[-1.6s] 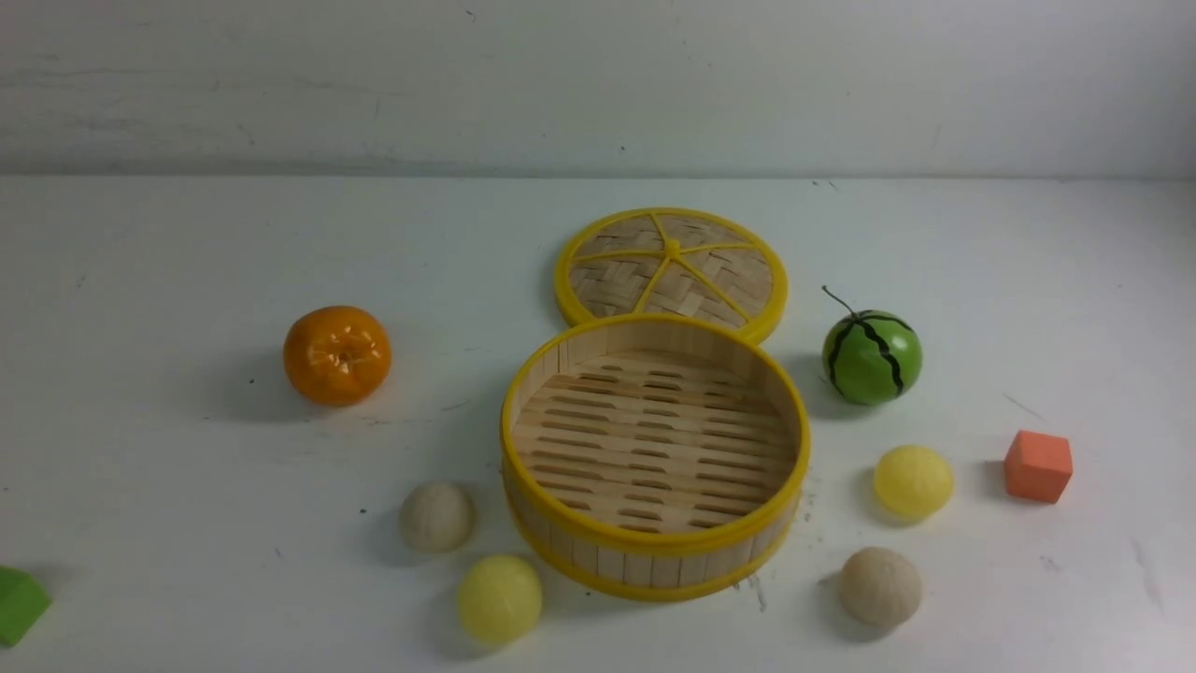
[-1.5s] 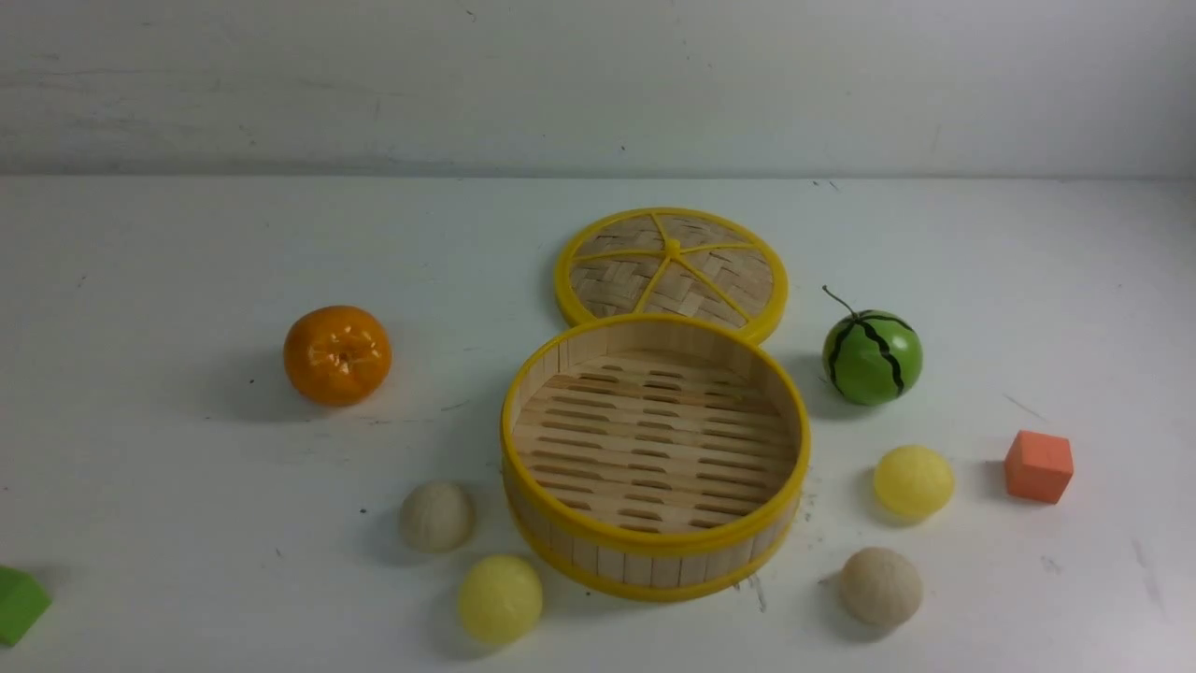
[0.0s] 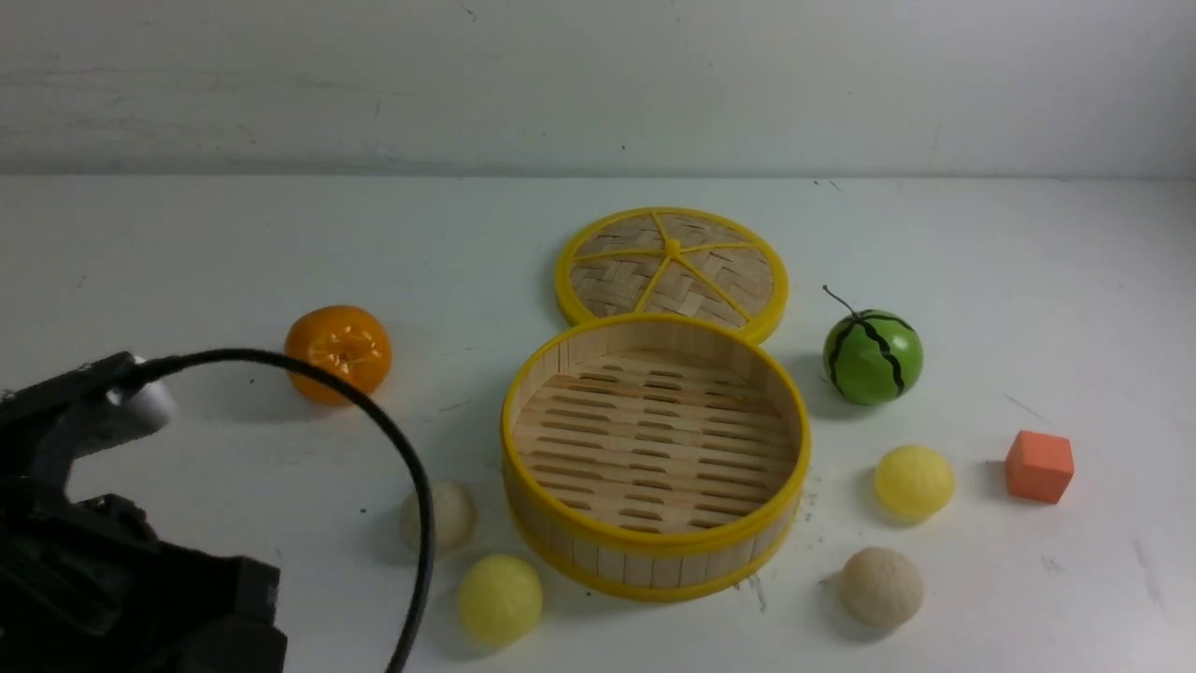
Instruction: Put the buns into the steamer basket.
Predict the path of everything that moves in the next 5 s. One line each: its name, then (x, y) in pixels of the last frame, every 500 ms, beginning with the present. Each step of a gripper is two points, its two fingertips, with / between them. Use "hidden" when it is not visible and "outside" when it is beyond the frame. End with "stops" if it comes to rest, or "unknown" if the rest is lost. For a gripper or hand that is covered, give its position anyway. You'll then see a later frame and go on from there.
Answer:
yellow bun: (501, 600) (501, 600) (501, 600) (501, 600) (502, 599) (501, 600) (499, 602) (503, 600) (491, 598) (496, 551) (576, 436)
robot's left gripper: (267, 649)/(268, 649) (483, 624)/(483, 624) (522, 566)/(544, 573) (506, 561)/(546, 577) (498, 568)/(538, 584) (499, 570)/(541, 586) (501, 573)/(541, 591) (514, 572)/(552, 590) (522, 586)/(538, 592) (485, 545)/(485, 545) (619, 413)/(619, 413)

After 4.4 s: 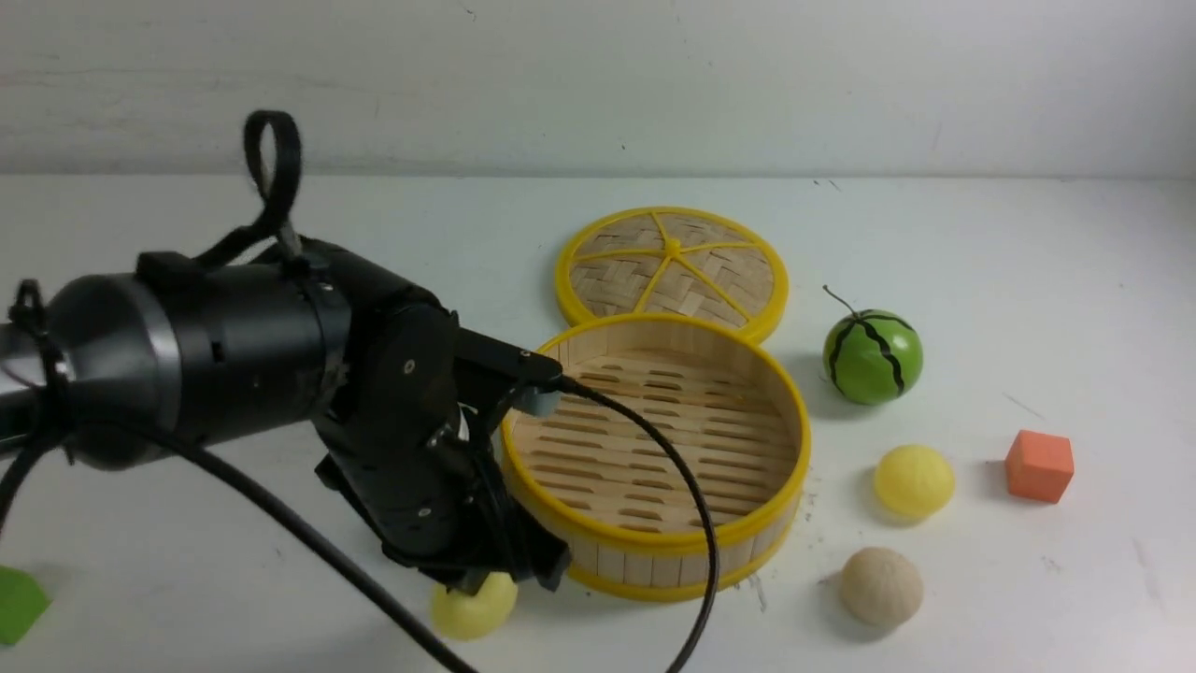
yellow bun: (475, 594) (568, 428) (598, 460) stops
white bun: hidden (437, 516) (437, 516) (437, 516) (437, 516) (438, 516) (455, 456) (499, 374) (587, 369) stops
robot's left gripper: (493, 575)/(493, 575) (607, 396)/(607, 396) (608, 434)/(633, 445) (469, 378)/(535, 402) (428, 461)/(460, 470) (438, 484)/(475, 495) (439, 499)/(440, 499) (554, 337)/(554, 337) (599, 350)/(621, 358) (586, 259)/(615, 263) (415, 376)/(415, 376)

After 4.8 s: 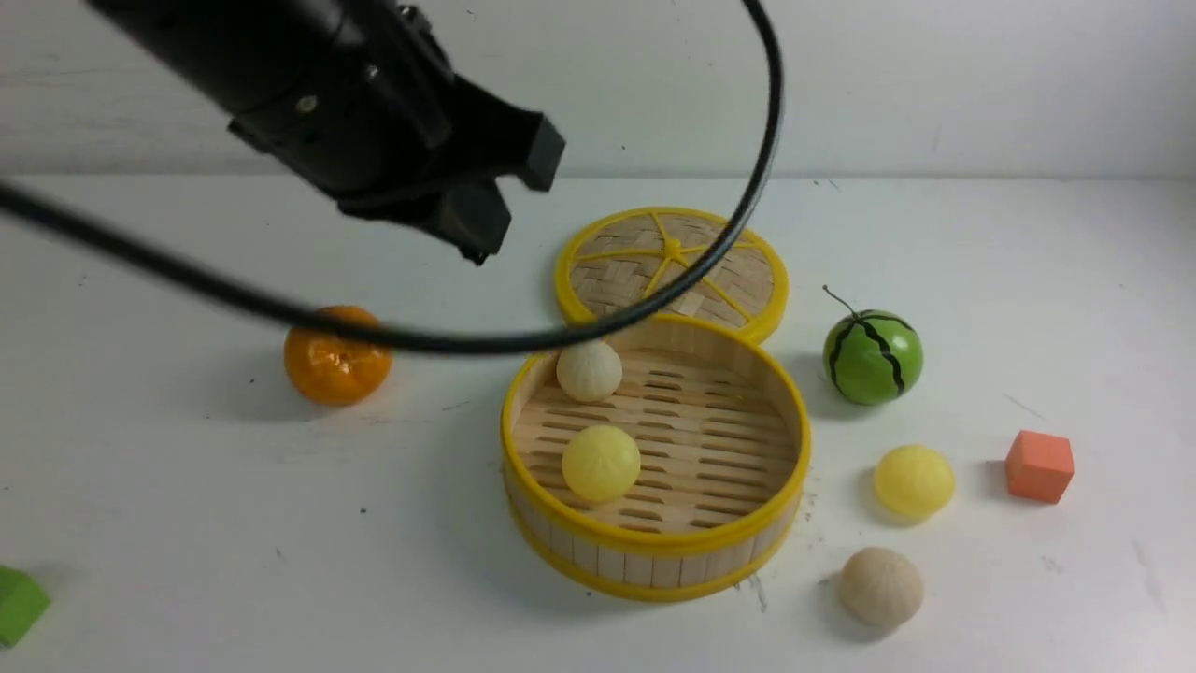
white bun: (880, 587) (880, 587) (880, 587) (880, 587) (880, 587) (880, 587) (881, 586) (882, 584) (882, 583) (904, 585) (746, 425)
robot's left gripper: (507, 212)/(507, 212) (278, 576)/(279, 576) outside stops
robot's right gripper: outside outside outside outside (1062, 581)/(1077, 580) (918, 562)/(934, 558) (879, 580)/(916, 569) (858, 576)/(903, 562) (864, 569)/(892, 561) (892, 564)/(894, 564) (713, 346)/(715, 345)

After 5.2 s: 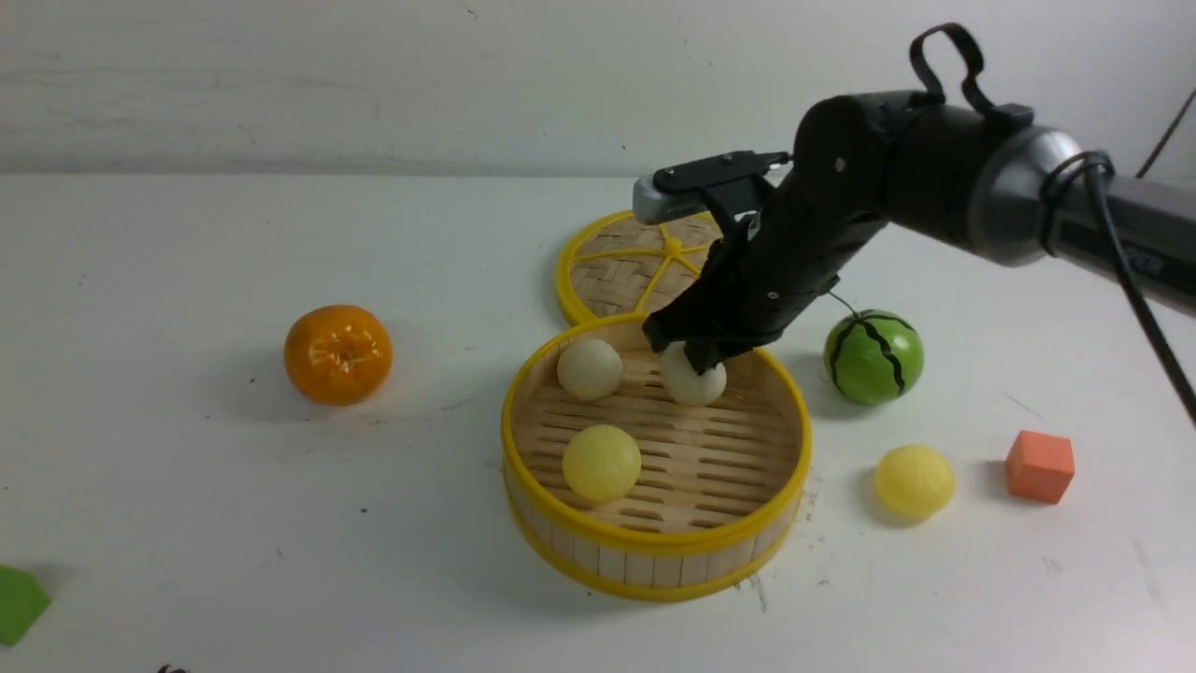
yellow bun: (914, 482) (914, 482) (914, 482) (914, 483) (915, 484) (923, 473) (816, 451) (715, 448) (709, 458) stops
robot's right gripper: (693, 358)/(695, 357) (677, 372)/(719, 358) (934, 443)/(981, 432) (897, 464)/(938, 460) (887, 471)/(927, 468) (904, 475)/(915, 474) (804, 384)/(807, 383) (696, 450)/(719, 445) (804, 379)/(860, 365) (1189, 548)/(1189, 548) outside

